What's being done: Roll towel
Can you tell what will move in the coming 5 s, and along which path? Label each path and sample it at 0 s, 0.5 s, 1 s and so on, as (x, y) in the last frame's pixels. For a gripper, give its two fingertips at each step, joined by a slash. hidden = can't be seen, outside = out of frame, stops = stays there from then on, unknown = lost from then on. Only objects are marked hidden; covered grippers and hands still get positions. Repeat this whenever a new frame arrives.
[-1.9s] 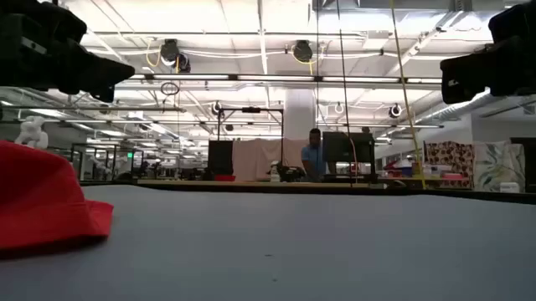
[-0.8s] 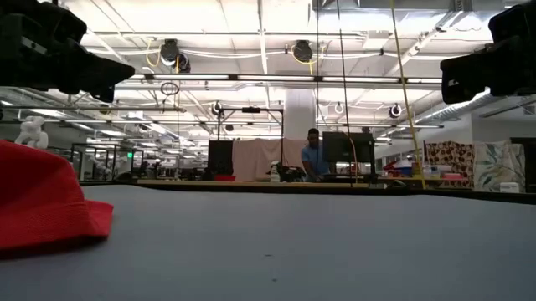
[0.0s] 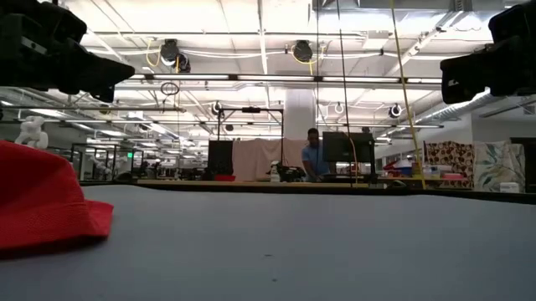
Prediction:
robot's left gripper: (132, 72)/(131, 71) (132, 72)/(131, 71) (132, 72)/(131, 71) (132, 72)/(131, 71) (132, 72)/(131, 71) (132, 72)/(131, 71) (133, 63)/(132, 62) outside outside outside (162, 17)/(162, 16)
robot's right gripper: (442, 66)/(442, 66) (442, 66)/(442, 66) (442, 66)/(442, 66) (442, 66)/(442, 66) (442, 66)/(442, 66) (442, 66)/(442, 66) (442, 63)/(442, 63) (431, 71)/(431, 71) (431, 71)/(431, 71) (425, 76)/(425, 76) (432, 2)/(432, 2)

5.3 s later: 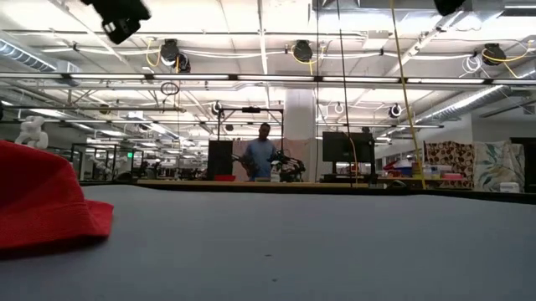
red towel: (42, 202) (42, 202) (42, 202) (45, 202) (58, 199) (102, 176) (174, 153) (198, 134) (209, 121) (219, 120) (230, 117)
robot's left gripper: (147, 19)/(145, 14) (114, 95)/(97, 75) (88, 173)/(66, 175) (94, 200)/(76, 207) (90, 201)/(89, 202) (189, 110)/(188, 110) (227, 47)/(227, 47) outside outside outside outside
robot's right gripper: outside (373, 61)/(373, 61) (340, 123)/(340, 123) (332, 132)/(332, 132) (313, 113)/(313, 113) (260, 84)/(260, 84) (261, 125)/(264, 132) (318, 78)/(320, 84) (276, 122)/(281, 122) (311, 40)/(313, 43) (294, 74)/(289, 81)

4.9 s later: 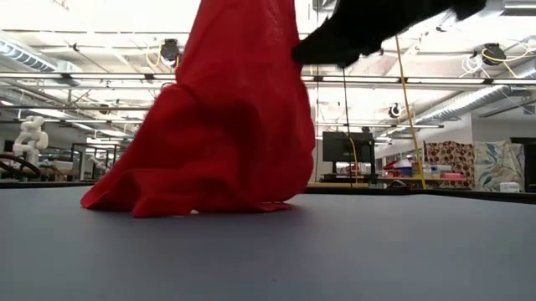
red towel: (228, 119) (241, 109) (254, 98) (260, 95) (243, 112) (253, 103) (291, 81) (305, 91) (304, 117) (307, 133) (314, 142)
robot's left gripper: outside outside outside outside outside outside outside outside (214, 5)/(214, 5) (189, 16)/(189, 16) (154, 31)/(154, 31)
robot's right gripper: (293, 58)/(289, 65) (291, 124)/(284, 129) (275, 107)/(275, 107) (334, 71)/(333, 73) (340, 116)/(339, 117) (349, 87)/(349, 87) outside outside (393, 34)/(393, 34) (417, 61)/(417, 61) (472, 67)/(472, 67)

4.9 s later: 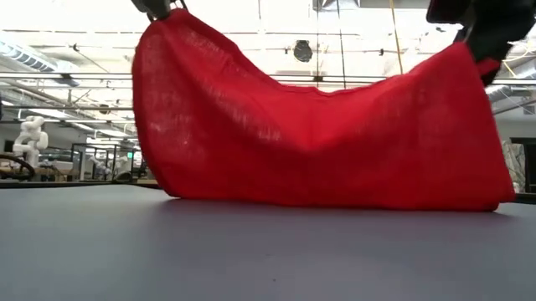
red towel: (314, 139) (314, 153) (301, 170) (299, 205) (298, 219) (298, 219) (298, 219) (295, 217) (286, 217) (282, 215) (281, 215)
robot's left gripper: (166, 20)/(166, 20) (126, 78)/(126, 78) (99, 80)/(94, 75) (171, 74)/(159, 62) (231, 141)/(231, 147) (214, 182)/(215, 186) (188, 182)/(189, 186) (195, 184)/(197, 187) (180, 189)/(181, 192) (193, 156)/(195, 158) (194, 167)/(198, 168)
robot's right gripper: (460, 69)/(460, 69) outside outside outside outside (398, 168)/(398, 167) (377, 198)/(377, 198) (367, 175)/(367, 175) (370, 168)/(370, 168) (361, 163)/(361, 163) (360, 162)/(360, 162)

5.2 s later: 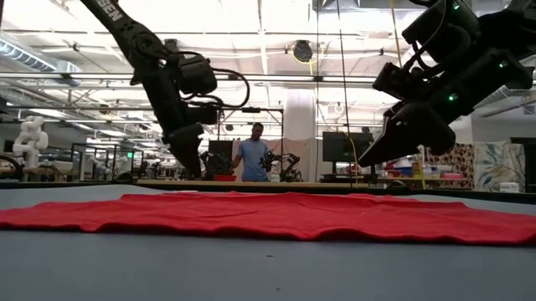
robot's left gripper: (195, 173)/(199, 175) (196, 177)/(194, 181) (190, 195)/(188, 199) (188, 195)/(188, 195) (181, 177)/(183, 179) (189, 187)/(189, 189) (183, 196)/(183, 198) (182, 192)/(182, 192) (185, 171)/(185, 171) (174, 190)/(174, 194) (180, 183)/(178, 189)

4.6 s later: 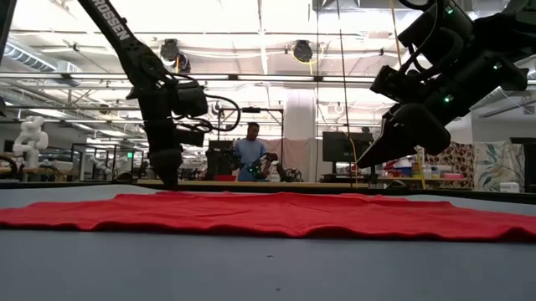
red towel: (275, 214) (275, 214) (275, 214) (274, 213) (273, 211) (273, 211) (273, 211) (273, 211) (274, 211) (280, 210) (297, 205)
robot's left gripper: (174, 190)/(175, 193) (184, 182)/(183, 187) (183, 195)/(181, 200) (180, 198)/(179, 198) (181, 167)/(181, 167) (181, 176)/(182, 176) (203, 171)/(203, 171) (216, 153)/(216, 152) (205, 154)/(204, 153) (237, 100)/(237, 97) (310, 64)/(309, 49)
robot's right gripper: (359, 165)/(359, 165) (359, 165)/(359, 165) (358, 165)/(358, 165) (358, 165)/(358, 165) (354, 163)/(354, 163) (355, 168)/(360, 169) (433, 183)/(424, 190) outside outside outside (506, 144)/(504, 145)

